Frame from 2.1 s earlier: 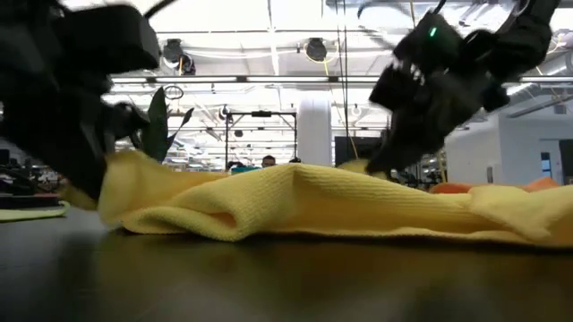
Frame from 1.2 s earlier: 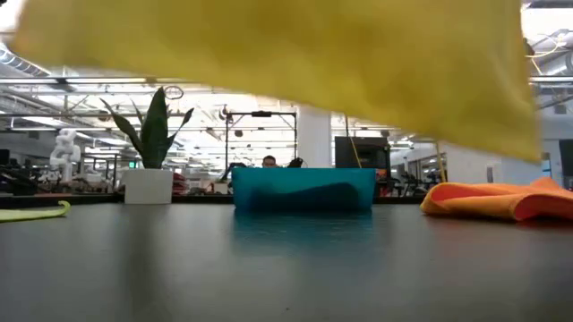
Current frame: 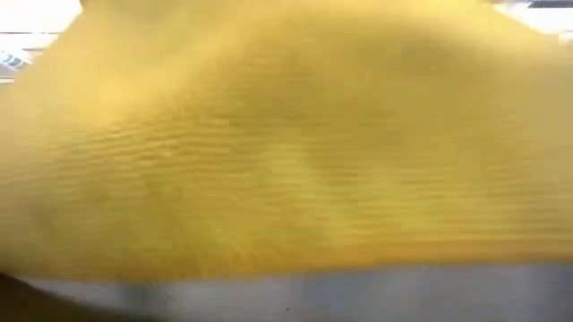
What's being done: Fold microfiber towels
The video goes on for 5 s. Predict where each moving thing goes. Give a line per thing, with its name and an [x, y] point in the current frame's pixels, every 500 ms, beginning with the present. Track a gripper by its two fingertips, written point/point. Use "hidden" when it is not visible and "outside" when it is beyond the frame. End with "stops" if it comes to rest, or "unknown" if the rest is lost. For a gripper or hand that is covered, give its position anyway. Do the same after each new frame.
yellow microfiber towel: [286, 134] [278, 123] [279, 94] [401, 34] [399, 92] [313, 207] [313, 207] [313, 207] [315, 207] stops
left gripper: outside [165, 56]/[168, 52] [143, 2]/[149, 0] outside outside [136, 174]/[145, 167] [180, 189]/[193, 174] [200, 202]/[218, 183] [195, 209]/[215, 193] [203, 211]/[220, 196] [210, 204]/[219, 192]
right gripper: outside [373, 4]/[378, 8] outside outside outside [416, 154]/[421, 155] [416, 153]/[421, 155] [417, 153]/[421, 155] [414, 147]/[418, 149] [410, 139]/[415, 142] [415, 140]/[419, 143]

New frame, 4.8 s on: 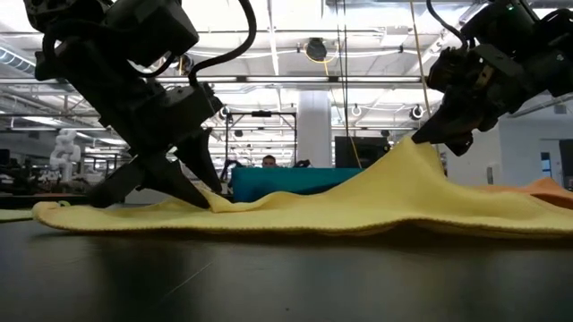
yellow microfiber towel: [318, 206] [313, 204] [295, 199] [295, 199] [291, 202] [285, 203] [280, 203] [279, 203] [279, 203] [280, 203] [289, 196]
left gripper: [207, 208]/[220, 192] [213, 187]/[216, 180] [206, 140]/[210, 135] [197, 146]/[201, 140] [194, 148]/[198, 141] [194, 148]/[198, 141] [192, 144]/[196, 138] [191, 141]/[195, 135] [191, 141]/[195, 135] [191, 140]/[195, 134] [189, 137]/[193, 130]
right gripper: [413, 140]/[417, 142] [422, 145]/[427, 148] [449, 171]/[450, 169] [460, 187]/[445, 169] [430, 161]/[436, 164] [450, 187]/[462, 189] [443, 190]/[458, 194] [428, 189]/[442, 194] [425, 192]/[437, 195] [427, 184]/[434, 187] [425, 146]/[430, 148]

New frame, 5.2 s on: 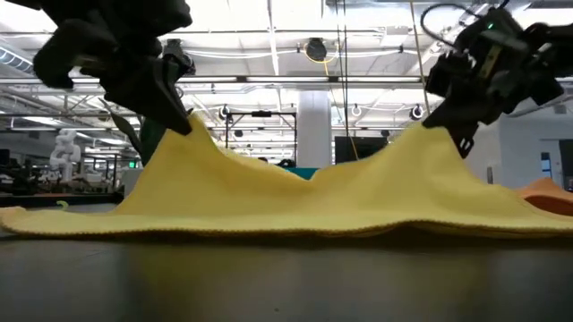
yellow microfiber towel: [294, 191] [306, 185] [309, 188] [305, 200] [300, 213] [291, 215] [291, 215] [292, 215] [293, 215] [304, 211] [329, 200]
left gripper: [187, 134]/[192, 128] [164, 133]/[169, 126] [113, 131]/[119, 123] [78, 170]/[85, 160] [59, 182]/[67, 170] [13, 118]/[67, 141] [172, 93]/[167, 89] [248, 100]/[241, 106] [324, 107]/[315, 123] [384, 109]/[371, 132] [418, 104]/[398, 129]
right gripper: [423, 123]/[428, 126] [468, 105]/[473, 108] [541, 119]/[546, 123] [570, 161]/[571, 158] [571, 183]/[560, 192] [571, 170]/[530, 186] [449, 126]/[451, 138] [464, 151]/[462, 152] [478, 176]/[473, 165] [478, 173]/[471, 158] [457, 129]/[450, 118]

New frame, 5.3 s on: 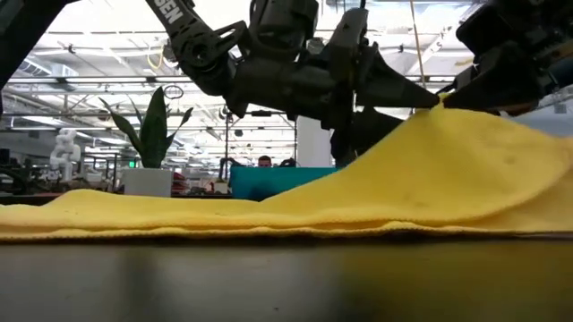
yellow microfiber towel: [345, 194] [347, 193] [345, 189] [331, 175] [324, 166] [319, 151] [321, 119] [311, 124] [296, 139] [282, 154] [285, 163]
left gripper: [439, 101]/[414, 127] [441, 98]/[415, 116] [429, 106]/[424, 103] [406, 88]/[403, 83] [395, 73]/[391, 69] [382, 50]/[378, 46] outside outside outside [258, 39]/[254, 35] [256, 66]/[252, 62]
right gripper: [444, 103]/[437, 94] [441, 98]/[444, 100] [443, 99]/[448, 102] [476, 124]/[482, 128] [451, 116]/[457, 119] [440, 88]/[447, 91] [419, 16]/[426, 17] [394, 6]/[401, 6] [370, 13]/[376, 14] [346, 20]/[352, 21] [345, 40]/[352, 42]

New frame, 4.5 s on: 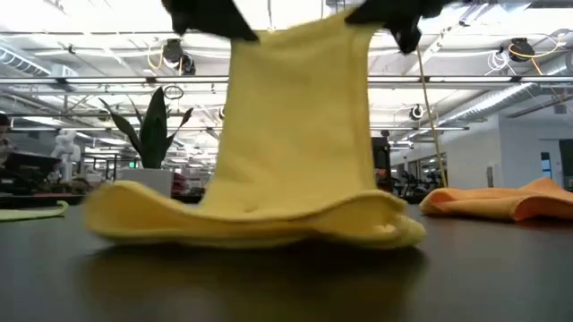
yellow microfiber towel: [282, 154] [285, 163] [289, 173] [291, 179] [291, 181] [289, 182] [286, 183] [280, 196] [273, 207] [273, 205] [278, 205]
left gripper: [258, 39]/[254, 35] [256, 66]/[252, 62] [255, 93]/[250, 89] [262, 107]/[258, 102] [276, 108]/[271, 103] [258, 113]/[253, 108] [200, 137]/[195, 128] [193, 103]/[188, 101] [201, 78]/[200, 81] [201, 190]/[222, 179] [229, 184]/[243, 170]
right gripper: [346, 20]/[352, 21] [345, 40]/[352, 42] [345, 61]/[351, 63] [344, 73]/[350, 76] [345, 83]/[350, 85] [341, 99]/[348, 101] [337, 103]/[345, 105] [350, 66]/[334, 96] [352, 50]/[319, 101] [309, 158]/[304, 173] [333, 179]/[329, 187]

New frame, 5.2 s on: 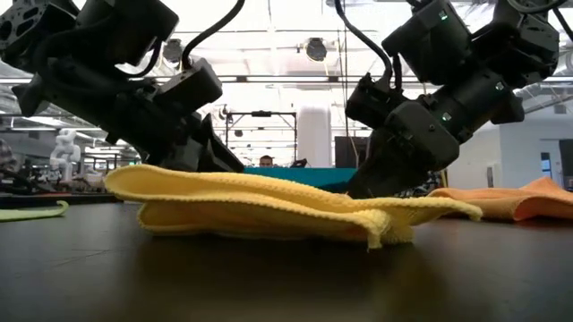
yellow microfiber towel: [280, 205] [281, 206] [281, 206] [281, 206] [281, 206] [281, 206] [288, 200] [297, 192] [306, 177] [315, 129] [306, 91]
left gripper: [231, 182]/[244, 169] [263, 127]/[260, 121] [293, 127]/[290, 138] [323, 128]/[320, 155] [326, 137]/[324, 162] [355, 159]/[351, 184] [355, 157]/[350, 174] [347, 149]/[342, 155] [339, 126]/[333, 123] [330, 41]/[325, 38] [314, 11]/[309, 7]
right gripper: [347, 191]/[344, 194] [337, 143]/[337, 163] [356, 158]/[359, 177] [376, 172]/[382, 191] [375, 180]/[385, 195] [363, 163]/[369, 175] [365, 157]/[370, 169] [370, 154]/[375, 167] [372, 145]/[378, 157] [362, 110]/[369, 112] [347, 140]/[354, 143]

